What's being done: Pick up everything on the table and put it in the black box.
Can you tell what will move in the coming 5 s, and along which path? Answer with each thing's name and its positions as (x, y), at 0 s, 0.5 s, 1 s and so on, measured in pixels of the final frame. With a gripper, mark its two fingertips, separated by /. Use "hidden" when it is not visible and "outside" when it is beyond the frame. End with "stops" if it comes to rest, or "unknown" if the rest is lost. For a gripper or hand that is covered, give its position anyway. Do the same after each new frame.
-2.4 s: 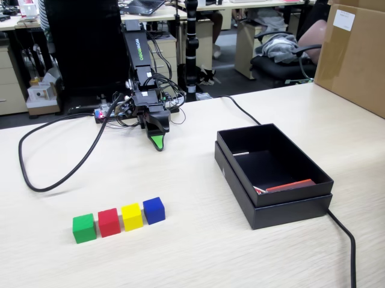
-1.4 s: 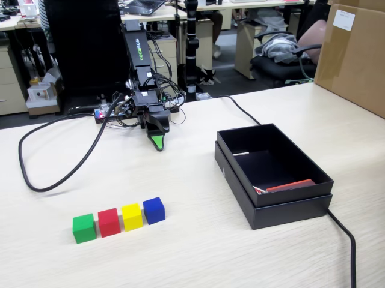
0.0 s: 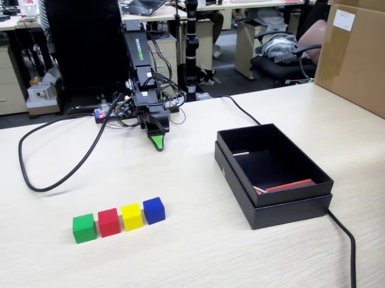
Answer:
green cube: (85, 228) (85, 228) (85, 228) (85, 228) (85, 228) (85, 228) (85, 228) (85, 228) (86, 229) (87, 230) (76, 177)
black robot gripper: (160, 150)/(161, 149) (160, 150)/(161, 149) (160, 150)/(161, 149) (160, 150)/(161, 149) (161, 150)/(161, 149) (162, 150)/(163, 149) (143, 143)/(143, 140) (85, 177)/(78, 178) (78, 204)/(69, 212) (86, 227)/(77, 241) (75, 179)/(65, 191)

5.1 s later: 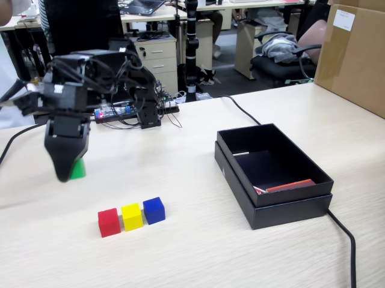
green cube: (73, 166) (219, 119) (263, 152) (263, 158) stops
red cube: (109, 223) (109, 223) (109, 223) (109, 223) (109, 223) (109, 222) (123, 210) (191, 163) (246, 130) (247, 152) (251, 164)
black robot gripper: (73, 170)/(63, 181) (213, 128)/(226, 129) (254, 150)/(270, 151) (221, 144)/(239, 142) (117, 174)/(115, 182) (110, 214)/(107, 224) (123, 209)/(124, 221) (189, 163)/(198, 171) (241, 131)/(257, 136) (243, 151)/(257, 158) (237, 152)/(253, 160)

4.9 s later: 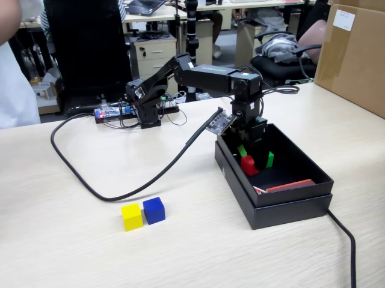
yellow cube: (132, 217) (132, 217) (132, 217) (142, 209) (193, 173) (244, 136) (259, 143) (261, 147) stops
blue cube: (154, 211) (154, 211) (154, 211) (154, 211) (154, 211) (154, 211) (154, 211) (154, 211) (154, 211) (154, 209) (157, 195)
black robot gripper: (245, 158)/(261, 169) (205, 131)/(220, 128) (164, 177)/(173, 184) (142, 207)/(146, 220) (191, 172)/(201, 180) (240, 137)/(256, 139) (252, 142)/(274, 144) (207, 147)/(224, 149) (158, 171)/(165, 175) (151, 205)/(153, 215) (152, 196)/(154, 207)

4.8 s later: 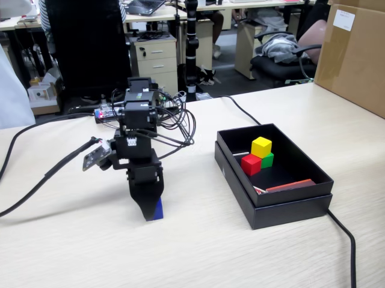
blue cube: (153, 208) (164, 176) (248, 129) (253, 146) (253, 150) stops
black robot gripper: (149, 208)/(150, 220) (158, 179)/(160, 187) (235, 131)/(251, 134) (244, 146)/(257, 154) (235, 142)/(256, 148) (190, 140)/(202, 140) (162, 141)/(168, 138) (161, 147)/(164, 144) (159, 151)/(160, 149) stops

